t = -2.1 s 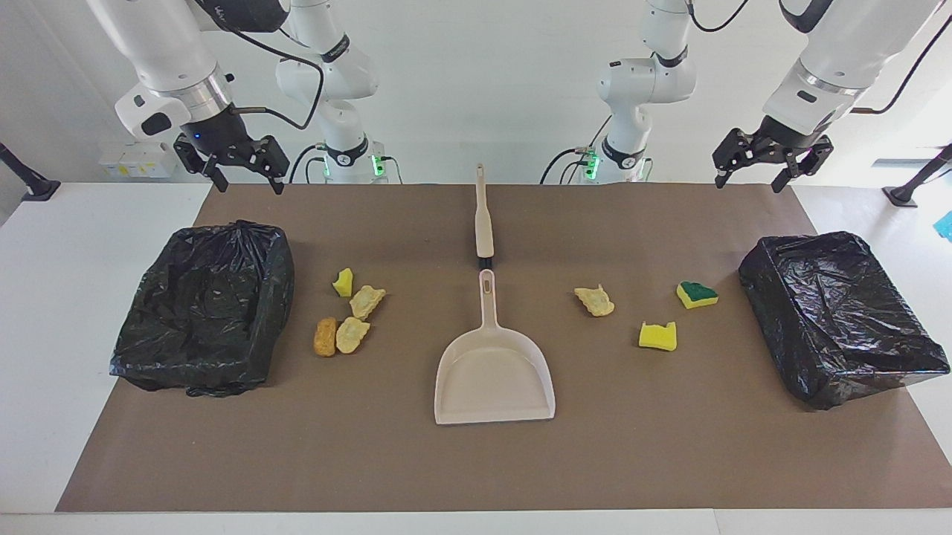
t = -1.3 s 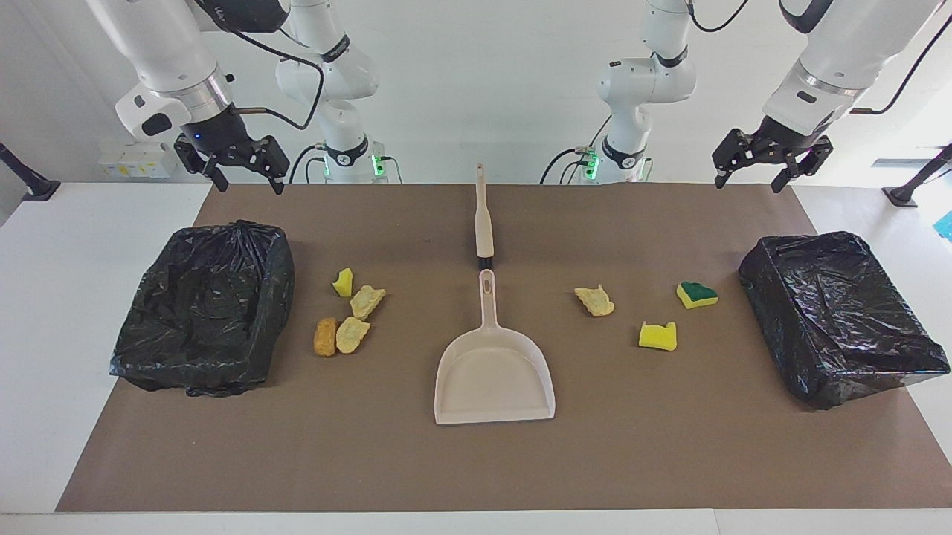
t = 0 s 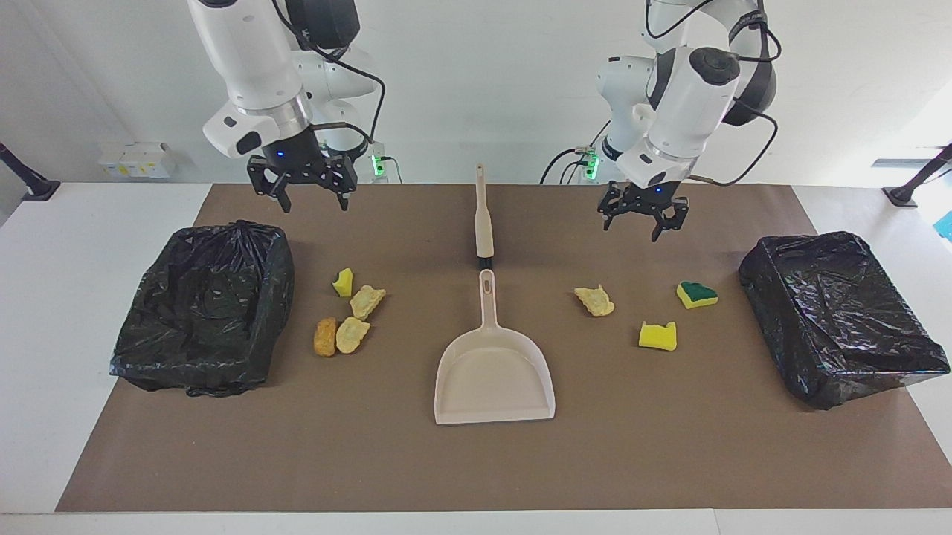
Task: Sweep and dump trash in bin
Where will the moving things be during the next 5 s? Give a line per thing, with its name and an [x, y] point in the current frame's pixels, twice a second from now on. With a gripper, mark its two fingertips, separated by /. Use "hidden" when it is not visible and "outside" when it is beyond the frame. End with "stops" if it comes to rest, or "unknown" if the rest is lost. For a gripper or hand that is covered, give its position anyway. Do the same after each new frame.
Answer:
beige dustpan: [494, 367] [494, 367] [494, 367] [494, 367] [494, 367] [494, 367] [489, 369] [479, 365] [475, 340] [491, 315] [506, 290]
beige hand brush: [483, 224] [483, 224] [483, 224] hidden hidden hidden hidden hidden [545, 227] [643, 244] [740, 262]
robot's left gripper: [606, 228]/[650, 238] [539, 223]/[577, 235] [485, 201]/[520, 211] [463, 198]/[496, 208] [464, 201]/[496, 211] [468, 199]/[496, 205] [475, 201]/[492, 205] [491, 195]/[501, 196] [537, 201]/[547, 200] [615, 231]/[626, 228] [727, 250]/[737, 247]
robot's right gripper: [291, 210]/[343, 208] [381, 258]/[429, 258] [455, 282]/[497, 284] [466, 297]/[507, 299] [467, 305]/[509, 303] [472, 309]/[503, 307] [477, 312]/[491, 311] [463, 307]/[477, 306] [437, 280]/[451, 276] [425, 287]/[434, 277] [448, 263]/[453, 252]

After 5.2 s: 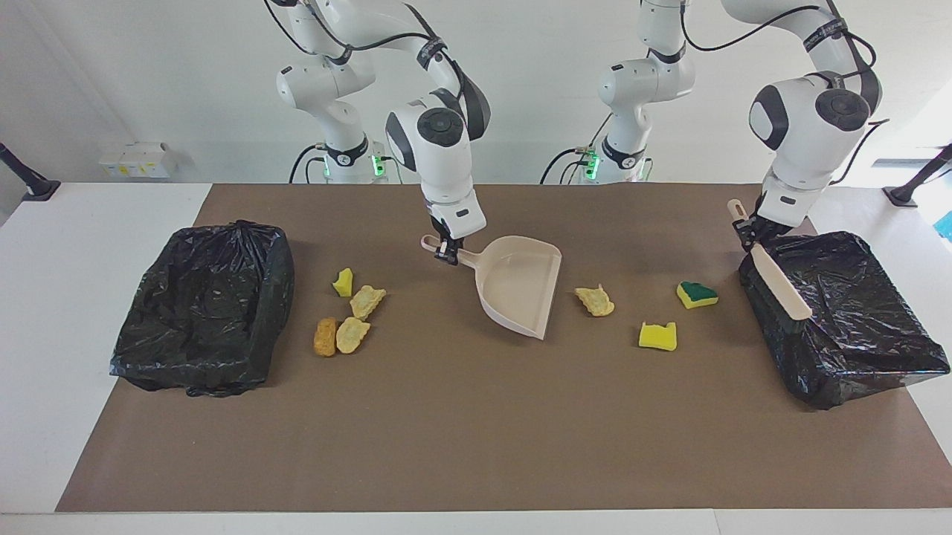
beige dustpan: [512, 281] [521, 282] [530, 283] [535, 284] [534, 282] [533, 279] [532, 277] [531, 276] [533, 281] [534, 300] [516, 328]
beige hand brush: [773, 267] [709, 279] [644, 290] [582, 283] [565, 262] [575, 257] [572, 245] [577, 233] [612, 239] [617, 232] [600, 228]
yellow sponge piece: [657, 336] [628, 335] [599, 334] [567, 328] [554, 322] [558, 319] [559, 315] [558, 314] [561, 317] [564, 335] [547, 358]
green and yellow sponge piece: [696, 294] [654, 294] [612, 293] [564, 279] [545, 261] [551, 258] [543, 258] [533, 257] [536, 261] [539, 280] [524, 306]
pale bread scrap: [595, 300] [587, 302] [579, 304] [550, 294] [528, 281] [530, 278] [528, 277] [525, 278] [528, 282] [529, 301] [508, 327]
robot's left gripper: [747, 248]/[758, 245] [701, 263]/[712, 262] [644, 275]/[654, 275] [576, 258]/[586, 260] [559, 229]/[570, 233] [580, 227]/[591, 229] [553, 215]/[563, 217] [574, 198]/[584, 200] [606, 208]/[617, 209] [608, 201]/[618, 201] [598, 200]/[609, 200]
robot's right gripper: [453, 263]/[457, 253] [470, 266]/[474, 255] [479, 268]/[482, 258] [479, 269]/[483, 258] [481, 261]/[486, 251] [481, 260]/[486, 249] [477, 256]/[482, 246] [476, 256]/[481, 246] [477, 259]/[483, 249] [478, 279]/[484, 269] [459, 304]/[466, 294]

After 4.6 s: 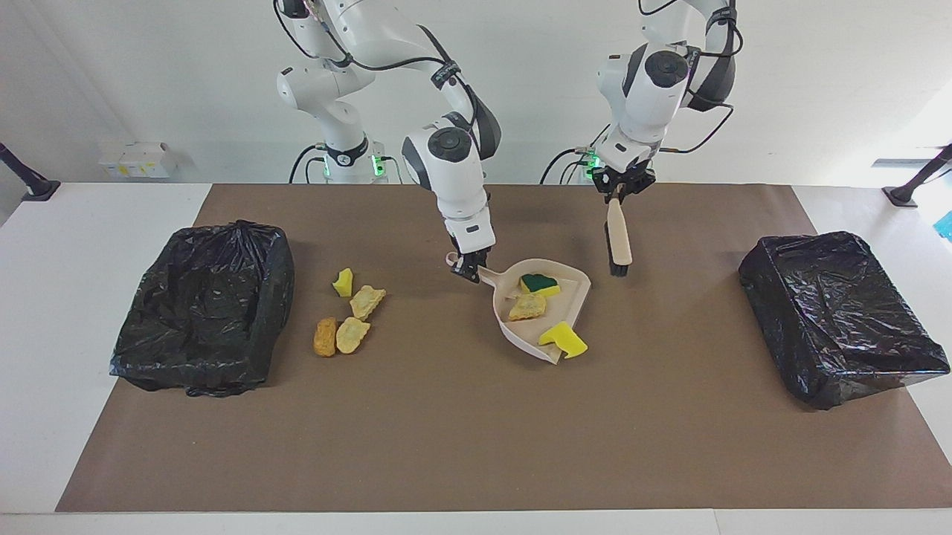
beige dustpan: [533, 305] [508, 337] [457, 347] [352, 328] [248, 301] [166, 257] [161, 247] [149, 241] [136, 230] [150, 243] [162, 258]
beige hand brush: [617, 230] [593, 228] [541, 229] [531, 227] stops
yellow sponge piece: [562, 340] [541, 366] [473, 362] [366, 342] [262, 315] [178, 273] [192, 269] [243, 299] stops
green and yellow sponge piece: [538, 285] [519, 315] [469, 322] [366, 300] [268, 273] [188, 232] [181, 223] [179, 236] [165, 226] [183, 238] [221, 272]
pale bread scrap: [527, 306] [500, 336] [440, 343] [336, 324] [234, 296] [154, 250] [162, 247] [249, 279] stops
robot's left gripper: [607, 201]/[617, 202] [584, 199]/[595, 199] [528, 207]/[537, 207] [519, 209]/[539, 209] [550, 235]/[587, 233] [624, 264]/[665, 265] [690, 238]/[735, 242] [708, 224]/[754, 226] stops
robot's right gripper: [475, 282]/[482, 272] [447, 313]/[454, 302] [390, 325]/[399, 313] [282, 307]/[291, 293] [172, 275]/[184, 261] [81, 221]/[93, 209] [76, 215]/[85, 202] [65, 208]/[74, 194] [47, 192]/[57, 178] [73, 207]/[80, 192] [88, 223]/[95, 208]

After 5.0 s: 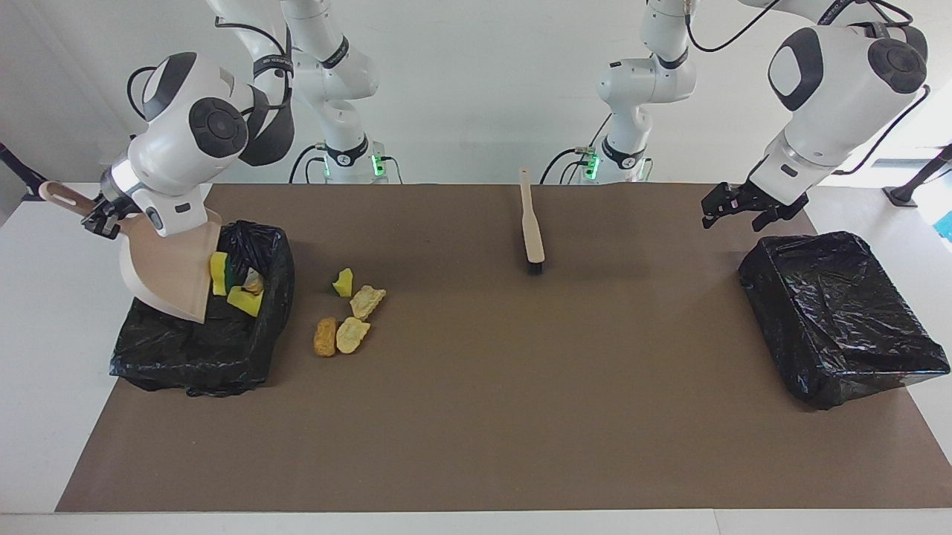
beige dustpan: [162, 259] [159, 250] [185, 240] [262, 261] [363, 284] [449, 312] [503, 333] [524, 345] [524, 357] [534, 357] [538, 361]
robot's left gripper: [708, 224]/[754, 226] [708, 224]/[754, 226] [706, 224]/[752, 226] [708, 224]/[754, 226] [708, 224]/[754, 226] [704, 224]/[751, 226] [710, 245]/[759, 248] [671, 289]/[719, 295] [625, 318]/[672, 329] stops
robot's right gripper: [88, 223]/[95, 208] [84, 217]/[92, 202] [96, 187]/[108, 175] [197, 199]/[214, 192] [336, 211]/[352, 208] [443, 251]/[458, 249] [493, 272]/[507, 270] [513, 291]/[527, 290] [515, 299]/[529, 298] [523, 301]/[537, 299] [514, 301]/[544, 298]

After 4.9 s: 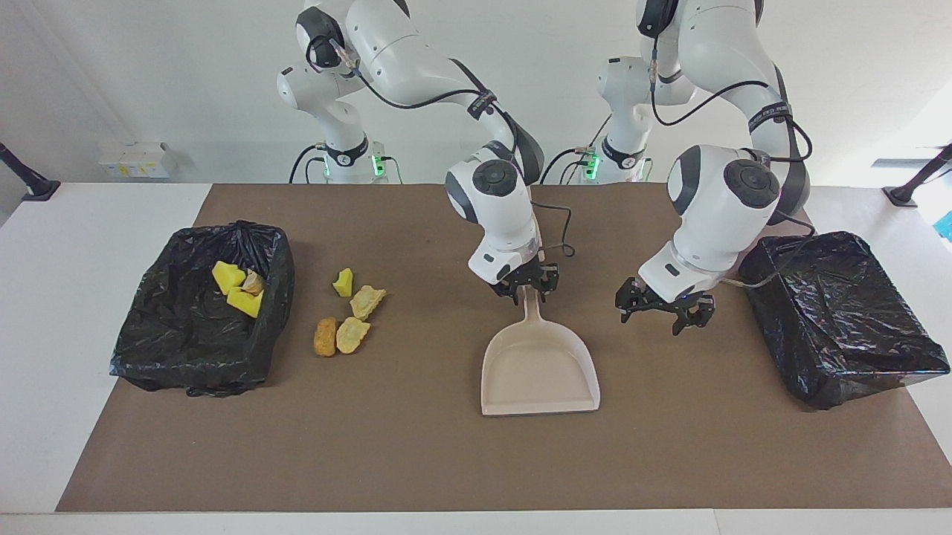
beige dustpan: [538, 361] [538, 361] [538, 361] [538, 361] [537, 361] [524, 364] [554, 379] [622, 383] [640, 362] [613, 336] [581, 319]
beige hand brush: [531, 227] [531, 227] [531, 227] [531, 227] [531, 227] [526, 227] [525, 227] [521, 229] [471, 247] [396, 259] [337, 253]
robot's left gripper: [626, 319]/[674, 330] [623, 320]/[670, 330] [559, 319]/[604, 327] [516, 303]/[557, 307] [513, 297]/[553, 301] [518, 296]/[537, 297] [558, 308]/[573, 312] [649, 311]/[664, 318] [701, 299]/[714, 310] [676, 295]/[685, 307] [640, 286]/[646, 299]
robot's right gripper: [519, 303]/[542, 300] [498, 263]/[540, 258] [505, 198]/[544, 195] [505, 192]/[540, 191] [504, 195]/[536, 195] [518, 196]/[528, 196] [518, 195]/[528, 195] [511, 197]/[521, 195] [478, 206]/[489, 205] [396, 222]/[407, 225] [357, 205]/[368, 211]

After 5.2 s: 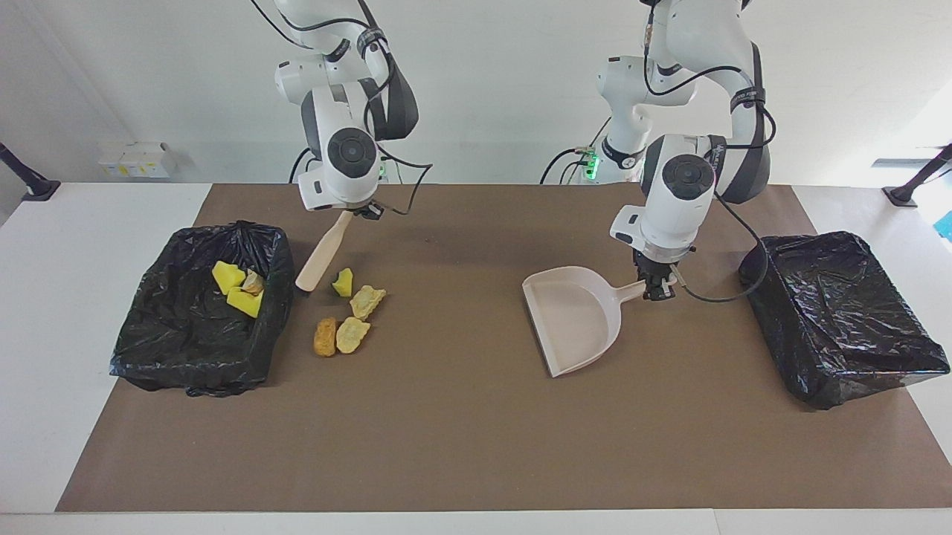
beige dustpan: [579, 315] [572, 314] [540, 307] [535, 305] [532, 306] stops
beige hand brush: [326, 250] [333, 264] [341, 273] [367, 278] [402, 283] [449, 288] [492, 284] [514, 279] [511, 275] [494, 277] [445, 282]
small yellow and green sponge piece: [344, 282] [344, 282] [346, 285] hidden [409, 294] [444, 299] [479, 300] [499, 299] [506, 290] stops
pale bread scrap: [366, 302] [366, 302] [366, 302] [385, 305] [421, 307] [468, 311] [516, 312] [531, 309] stops
robot's left gripper: [642, 284]/[648, 297] [634, 285]/[640, 296] [598, 277]/[604, 288] [596, 277]/[601, 288] [592, 277]/[597, 289] [590, 280]/[595, 292] [589, 286]/[594, 297] stops
robot's right gripper: [347, 207]/[357, 213] [354, 227]/[363, 232] [360, 236]/[369, 241] [378, 241]/[388, 244] [403, 245]/[414, 246] [440, 251]/[451, 251] [485, 247]/[496, 246] [505, 242]/[516, 240] [499, 234]/[511, 232] [497, 234]/[509, 232] [407, 239]/[419, 239]

